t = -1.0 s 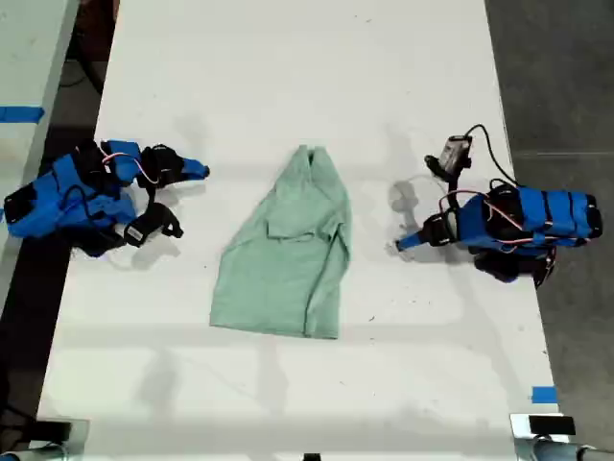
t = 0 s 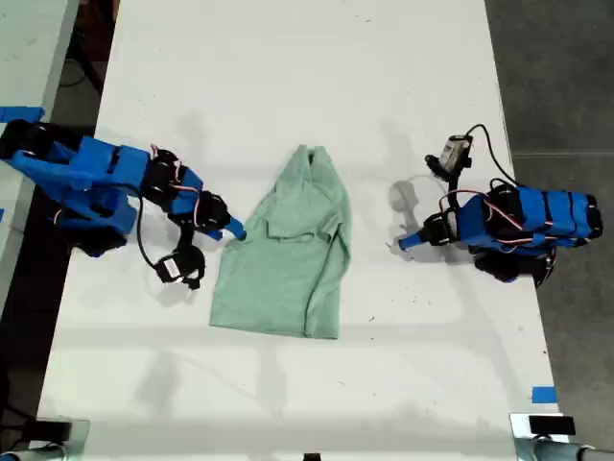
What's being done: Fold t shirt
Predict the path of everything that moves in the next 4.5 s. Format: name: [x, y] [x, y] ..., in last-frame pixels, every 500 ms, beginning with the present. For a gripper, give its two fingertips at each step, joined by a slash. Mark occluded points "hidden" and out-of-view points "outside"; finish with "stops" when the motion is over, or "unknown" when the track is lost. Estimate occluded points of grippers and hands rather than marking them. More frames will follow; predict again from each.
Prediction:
green t-shirt: [289, 256] [289, 256] [289, 256] [292, 256] [296, 256] [299, 255] [302, 254] stops
robot's left gripper: [227, 238]/[240, 238] [215, 278]/[229, 278] [224, 284]/[231, 284] [227, 282]/[228, 282] [249, 290]/[249, 290] [283, 286]/[283, 286] [301, 285]/[301, 285] [305, 288]/[317, 286] [269, 254]/[274, 253] [214, 197]/[214, 197]

